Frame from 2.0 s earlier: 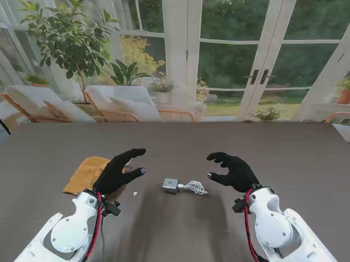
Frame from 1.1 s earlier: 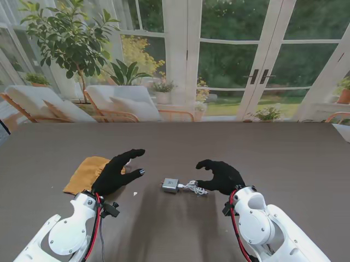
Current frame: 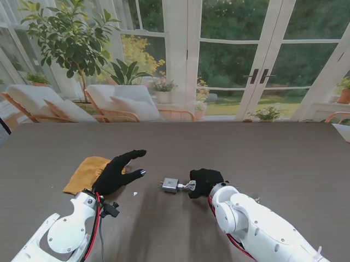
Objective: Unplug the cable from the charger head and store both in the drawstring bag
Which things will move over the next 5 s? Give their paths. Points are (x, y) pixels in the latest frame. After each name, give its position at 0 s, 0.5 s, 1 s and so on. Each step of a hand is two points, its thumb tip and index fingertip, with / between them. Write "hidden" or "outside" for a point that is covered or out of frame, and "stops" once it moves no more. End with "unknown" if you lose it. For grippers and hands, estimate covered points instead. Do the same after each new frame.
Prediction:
gray charger head: (170, 186) (170, 186) (168, 187) (170, 188) (176, 187) (176, 184) (174, 179) (172, 176) (173, 175) (173, 176) (174, 178)
coiled white cable: (193, 187) (191, 187) (190, 186) (190, 181) (190, 176) (188, 173) (186, 169) (184, 165) (183, 164) (184, 163) (185, 159)
left hand: (144, 172)/(145, 152) (145, 172)/(146, 152) (147, 171)/(148, 153) (151, 171)/(151, 155) (157, 172)/(157, 158) (166, 177)/(168, 160) (172, 180)/(176, 160) (175, 181)/(178, 161) (178, 180)/(177, 164) (180, 183)/(180, 167) (182, 187)/(183, 171)
right hand: (190, 195)/(191, 178) (192, 193)/(188, 180) (191, 192)/(185, 179) (190, 186)/(184, 172) (188, 180)/(183, 166) (186, 177)/(182, 163) (184, 173)/(180, 159) (181, 170)/(178, 155) (181, 169)/(179, 154) (182, 167)/(180, 152) (184, 164)/(183, 149)

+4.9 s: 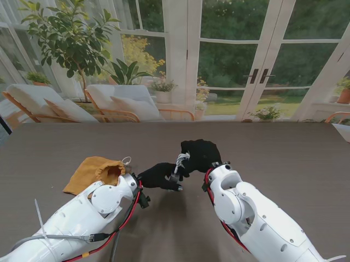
gray charger head: (174, 179) (175, 175) (174, 176) (171, 177) (169, 178) (168, 179) (165, 181) (164, 185) (165, 184) stops
coiled white cable: (185, 159) (186, 158) (188, 157) (187, 158) (187, 157) (189, 156) (191, 152) stops
left hand: (182, 188)/(183, 170) (184, 183)/(186, 172) (183, 185)/(183, 174) (180, 187)/(180, 176) (178, 189)/(178, 177) (176, 189)/(176, 178) (171, 190)/(172, 179) (167, 194)/(171, 183) (167, 192)/(173, 183) (169, 192)/(176, 181) (169, 193)/(179, 179)
right hand: (184, 164)/(183, 149) (184, 163)/(184, 148) (186, 162)/(186, 148) (186, 162)/(187, 148) (186, 161)/(188, 148) (187, 159)/(189, 147) (190, 156)/(193, 144) stops

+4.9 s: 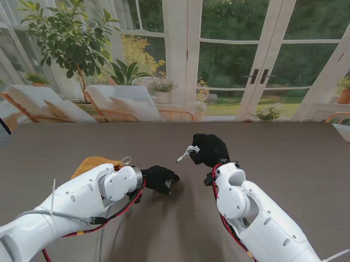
left hand: (170, 193)/(178, 180) (168, 194)/(179, 179) (170, 195)/(180, 179) (166, 192)/(175, 173) (157, 187)/(164, 168) (130, 178)/(133, 163) (109, 173)/(103, 159) (107, 173)/(95, 164) (106, 175)/(94, 168) (109, 175)/(97, 169) (107, 177)/(100, 170)

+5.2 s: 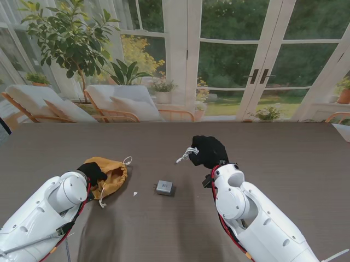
coiled white cable: (191, 152) (191, 152) (189, 152) (184, 151) (175, 146) (168, 143) (163, 143) (162, 146) (162, 146) hidden hidden
mustard drawstring bag: (99, 178) (99, 177) (99, 176) (103, 173) (122, 164) (138, 158) (149, 156) (153, 156) (155, 156) (153, 157) (144, 160)
left hand: (107, 177)/(101, 171) (105, 171)/(101, 166) (103, 166)/(99, 161) (108, 158)/(103, 152) (125, 148)/(120, 142) (140, 141)/(135, 135) (151, 139)/(146, 133) (157, 139)/(152, 132) (160, 138)/(154, 131) (156, 138)/(149, 132) (145, 139)/(138, 133)
right hand: (190, 157)/(193, 145) (190, 157)/(193, 145) (188, 156)/(192, 144) (184, 154)/(186, 142) (175, 150)/(177, 137) (167, 147)/(169, 134) (163, 147)/(165, 135) (160, 151)/(162, 137) (159, 150)/(162, 137) (163, 148)/(166, 134) (168, 146)/(173, 132)

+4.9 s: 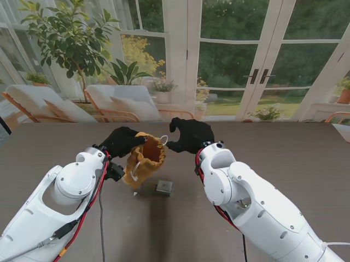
gray charger head: (164, 188) (164, 188) (164, 188) (164, 188) (164, 188) (164, 188) (163, 189) (163, 188) (166, 186) (172, 165) (170, 151)
mustard drawstring bag: (145, 159) (138, 162) (135, 163) (133, 164) (132, 165) (131, 165) (131, 166) (130, 167) (131, 168) (134, 167) (141, 166)
left hand: (146, 139)/(139, 133) (138, 140)/(131, 135) (133, 142)/(126, 136) (132, 143)/(125, 137) (131, 144)/(124, 138) (130, 145)/(123, 139) (129, 146)/(122, 140) (129, 147)/(122, 141) (129, 147)/(122, 141) (134, 146)/(127, 140) (141, 145)/(134, 139)
right hand: (167, 144)/(172, 130) (174, 158)/(178, 139) (168, 182)/(171, 161) (166, 189)/(167, 167) (165, 195)/(164, 173) (165, 198)/(163, 178) (166, 198)/(163, 180) (166, 197)/(164, 179) (167, 195)/(168, 178) (171, 175)/(175, 156) (169, 162)/(174, 142)

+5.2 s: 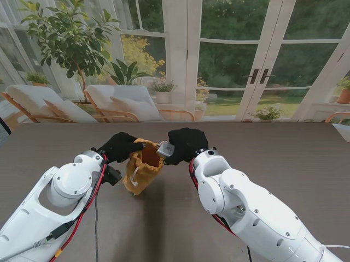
gray charger head: (166, 150) (161, 153) (158, 157) (158, 156) (158, 156) (157, 157) hidden hidden hidden hidden hidden
mustard drawstring bag: (144, 165) (147, 165) (147, 166) (148, 166) (148, 167) (148, 167) (148, 167) (149, 168) (153, 169) stops
left hand: (144, 145)/(138, 139) (152, 146)/(144, 139) (154, 146)/(148, 139) (156, 147)/(149, 140) (157, 147)/(150, 140) (158, 147)/(151, 140) (158, 148)/(151, 141) (157, 148)/(151, 141) (156, 149)/(149, 141) (153, 150)/(147, 142) (152, 151)/(147, 142)
right hand: (166, 162)/(171, 141) (161, 165)/(165, 144) (156, 166)/(162, 148) (153, 161)/(162, 148) (150, 159)/(161, 150) (150, 159)/(161, 151) (150, 160)/(161, 151) (149, 160)/(161, 151) (150, 157)/(163, 150) (165, 150)/(173, 146) (176, 148)/(179, 144)

